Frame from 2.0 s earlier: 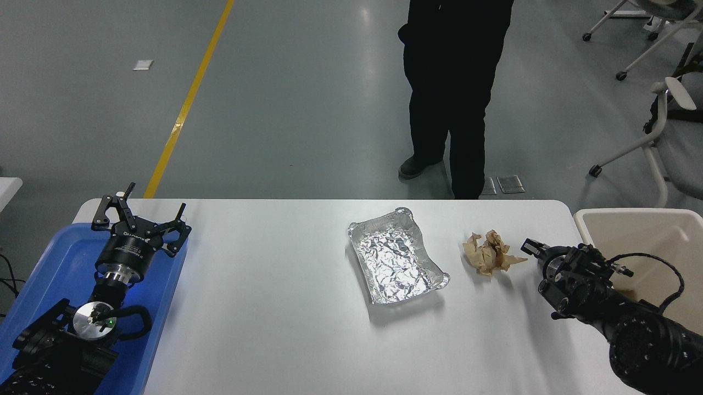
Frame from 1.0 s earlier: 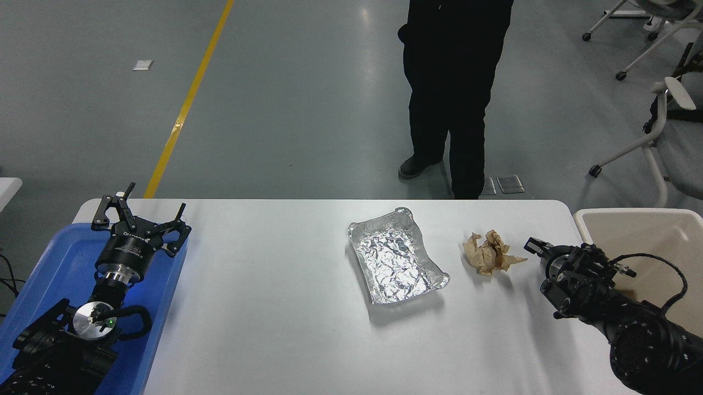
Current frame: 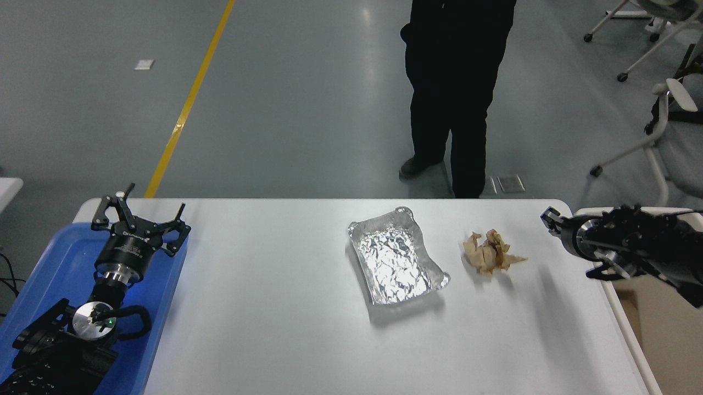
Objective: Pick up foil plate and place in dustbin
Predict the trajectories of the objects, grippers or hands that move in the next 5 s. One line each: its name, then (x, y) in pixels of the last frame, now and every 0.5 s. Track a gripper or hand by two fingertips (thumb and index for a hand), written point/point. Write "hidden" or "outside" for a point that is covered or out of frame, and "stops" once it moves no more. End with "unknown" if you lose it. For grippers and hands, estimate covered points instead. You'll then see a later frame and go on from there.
human hand on the left: outside outside outside outside (403, 14)/(400, 20) (408, 23)/(406, 31) (408, 38)/(403, 46) (426, 46)/(421, 54) (442, 40)/(436, 48) (459, 10)/(456, 16) (463, 13)/(460, 19)
human hand on the right: outside outside outside outside outside (488, 46)/(488, 55) (508, 36)/(508, 46) (534, 36)/(535, 46) (573, 39)/(576, 44) (607, 5)/(609, 11) outside
robot's right gripper: (557, 233)/(557, 233) (530, 207)/(533, 209) (482, 167)/(534, 191) (464, 152)/(524, 168) (463, 155)/(526, 164) (446, 178)/(501, 185) (433, 242)/(470, 232) (418, 258)/(451, 249) (421, 253)/(453, 248) (433, 264)/(457, 260) (433, 272)/(433, 272)

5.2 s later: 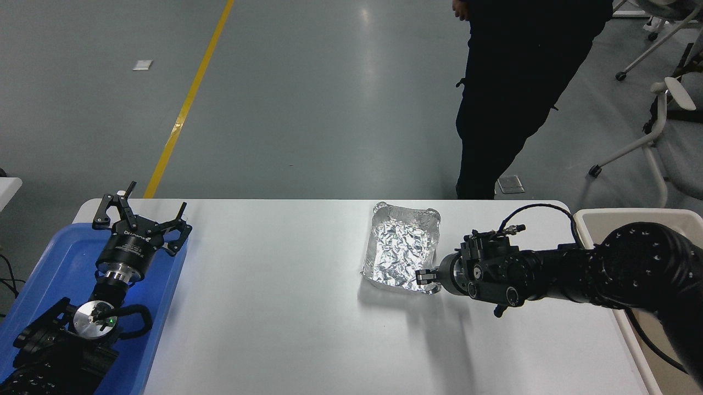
silver foil tray: (401, 249) (388, 243) (387, 222) (401, 204) (443, 177) (531, 157) (639, 190) (702, 232) (702, 267) (690, 297) (661, 322)
robot's right gripper: (433, 276)/(433, 276) (413, 271)/(413, 271) (430, 246)/(430, 246) (453, 223)/(453, 223) (484, 202)/(484, 202) (598, 188)/(598, 188) outside outside outside outside outside

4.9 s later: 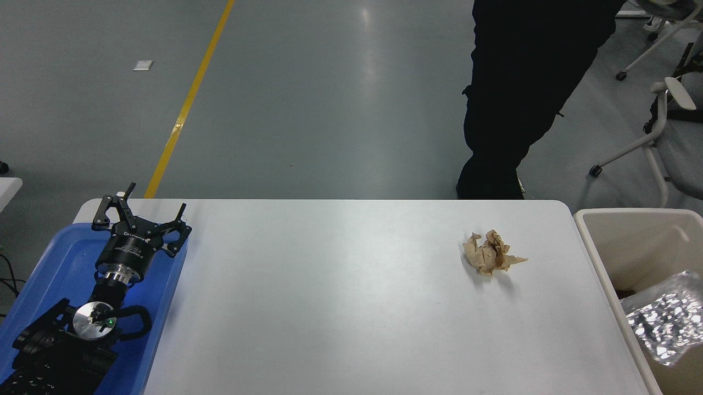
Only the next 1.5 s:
silver foil tray: (667, 318) (636, 338) hidden hidden
robot's right gripper: outside outside (654, 269)/outside (565, 229)/(619, 250)

